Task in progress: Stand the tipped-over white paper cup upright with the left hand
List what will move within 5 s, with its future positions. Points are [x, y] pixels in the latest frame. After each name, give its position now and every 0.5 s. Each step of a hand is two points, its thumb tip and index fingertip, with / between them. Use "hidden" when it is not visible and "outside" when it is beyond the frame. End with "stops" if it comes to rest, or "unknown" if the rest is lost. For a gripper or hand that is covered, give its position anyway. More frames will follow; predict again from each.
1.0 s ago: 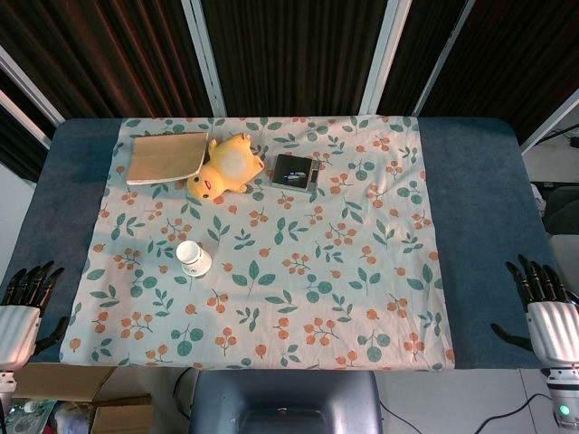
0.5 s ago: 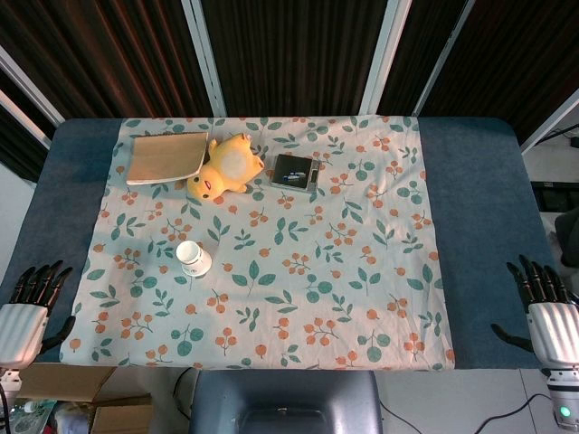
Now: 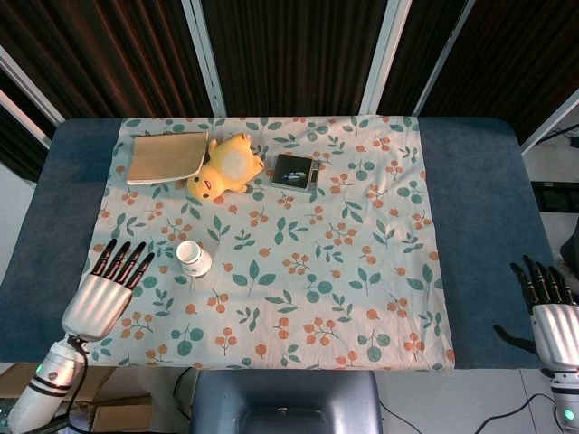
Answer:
white paper cup: [194, 259] [194, 259] [194, 259] [194, 259] [195, 259] [200, 259] [223, 267] [220, 276] [216, 270] [214, 260] [214, 259]
left robot hand: [129, 297]/[153, 254] [198, 276]/[222, 247] [199, 269]/[226, 243] [183, 262]/[218, 241] [182, 262]/[214, 246] [192, 274]/[218, 252] [211, 281]/[227, 252] [214, 287]/[227, 262] [209, 292]/[227, 253] [214, 288]/[236, 245] [225, 277]/[236, 232]
right robot hand: [494, 326]/[511, 264] [502, 325]/[522, 262] [503, 323]/[523, 261] [504, 323]/[524, 261] [505, 323]/[525, 261] [506, 324]/[526, 262] [504, 325]/[523, 262] [500, 325]/[518, 262] [501, 325]/[519, 262] stops

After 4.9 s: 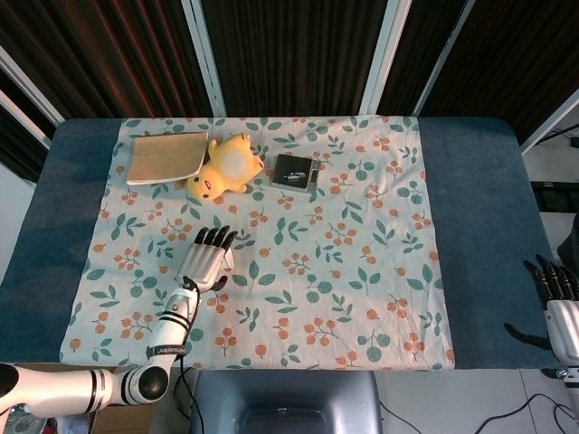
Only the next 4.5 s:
white paper cup: [214, 259] [214, 259] [215, 257] [222, 253] [224, 241] [202, 240] [198, 245] [194, 251] stops
left robot hand: [225, 278]/[237, 232] [223, 274]/[231, 230] [222, 271]/[229, 229] [228, 266]/[233, 226] [228, 250]/[226, 213] [207, 249]/[198, 211] [203, 256]/[193, 218] [206, 259]/[192, 217] [172, 261]/[163, 212] [79, 298]/[79, 253]
right robot hand: [505, 324]/[524, 261] [504, 325]/[522, 261] [506, 325]/[524, 261] [505, 324]/[523, 261] [497, 323]/[513, 261] [492, 324]/[506, 261] [492, 323]/[506, 260] [493, 323]/[508, 260] [506, 316]/[528, 254] [507, 320]/[527, 259]

